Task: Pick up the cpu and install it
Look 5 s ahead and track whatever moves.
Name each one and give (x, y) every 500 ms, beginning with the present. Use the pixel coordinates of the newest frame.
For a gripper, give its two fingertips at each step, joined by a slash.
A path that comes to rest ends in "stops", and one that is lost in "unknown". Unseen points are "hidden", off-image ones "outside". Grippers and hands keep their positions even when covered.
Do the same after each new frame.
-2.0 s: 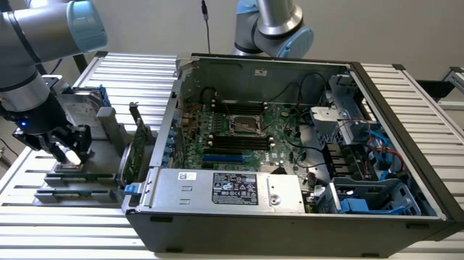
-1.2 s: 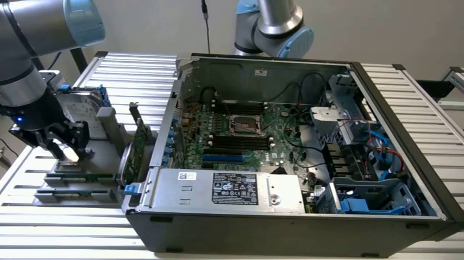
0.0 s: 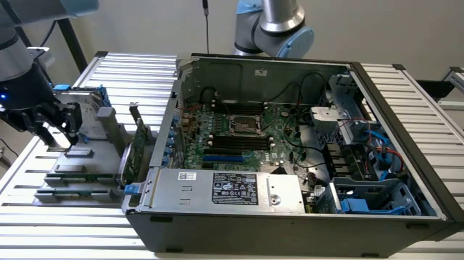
square silver CPU: (61, 143) (58, 136) (59, 128) (60, 120) (62, 112) (68, 102) (76, 92) (87, 88) (100, 87) (113, 86) (127, 85)
gripper: (75, 142)/(52, 142) (73, 135)/(50, 135) (74, 128)/(50, 127) (74, 119)/(50, 119) (78, 111)/(53, 111) (86, 102)/(59, 101) (94, 92)/(67, 92) (105, 87)/(78, 87) (119, 86)/(91, 85) (132, 85)/(105, 84) (145, 84)/(118, 84)

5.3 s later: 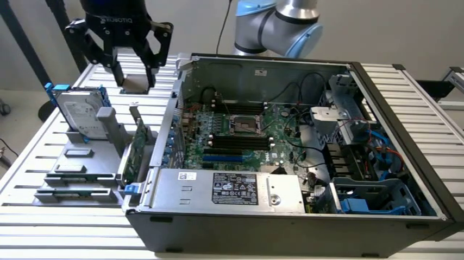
square silver CPU: (135, 84) (149, 84) (163, 84) (177, 84) (191, 84) (203, 84) (214, 83) (221, 81) (227, 80) (234, 78) (241, 77)
gripper: (153, 84)/(126, 83) (167, 83)/(140, 83) (180, 83)/(154, 83) (193, 84)/(167, 83) (207, 84)/(181, 84) (219, 85)/(195, 84) (228, 83)/(204, 83) (234, 81)/(212, 81) (240, 80)/(219, 79) (246, 78)/(225, 78) (251, 77)/(231, 77)

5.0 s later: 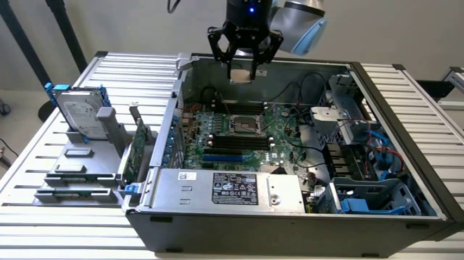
square silver CPU: (241, 77) (243, 79) (244, 82) (246, 85) (248, 88) (248, 90) (248, 92) stops
gripper: (251, 77)/(231, 77) (253, 78)/(233, 78) (255, 82)/(235, 81) (257, 85)/(237, 84) (258, 88)/(239, 88) (258, 91)/(239, 91) (257, 94)/(239, 93) stops

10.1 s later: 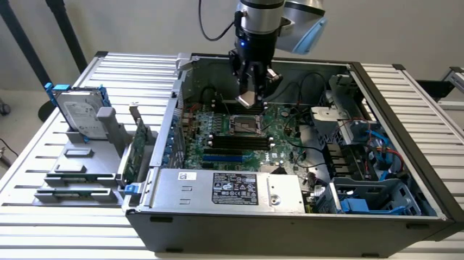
square silver CPU: (247, 99) (247, 100) (247, 100) (247, 101) (247, 101) (247, 102) (247, 103) (247, 104) (247, 107) (246, 109) (246, 111)
gripper: (257, 104)/(244, 94) (256, 105)/(245, 94) (256, 105)/(246, 95) (255, 106)/(247, 95) (254, 107)/(247, 95) (254, 108)/(248, 96) (253, 109)/(249, 97) (252, 110)/(250, 98) (251, 112)/(250, 100) (249, 115)/(248, 103) (248, 117)/(247, 105)

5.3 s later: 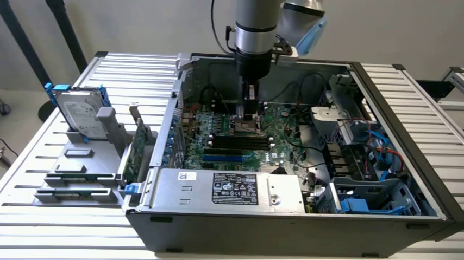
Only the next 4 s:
square silver CPU: (246, 113) (246, 115) (246, 116) (246, 119) stops
gripper: (248, 119)/(247, 107) (248, 121)/(247, 108) (247, 122)/(246, 110) (247, 124)/(246, 112) (246, 126)/(245, 114) stops

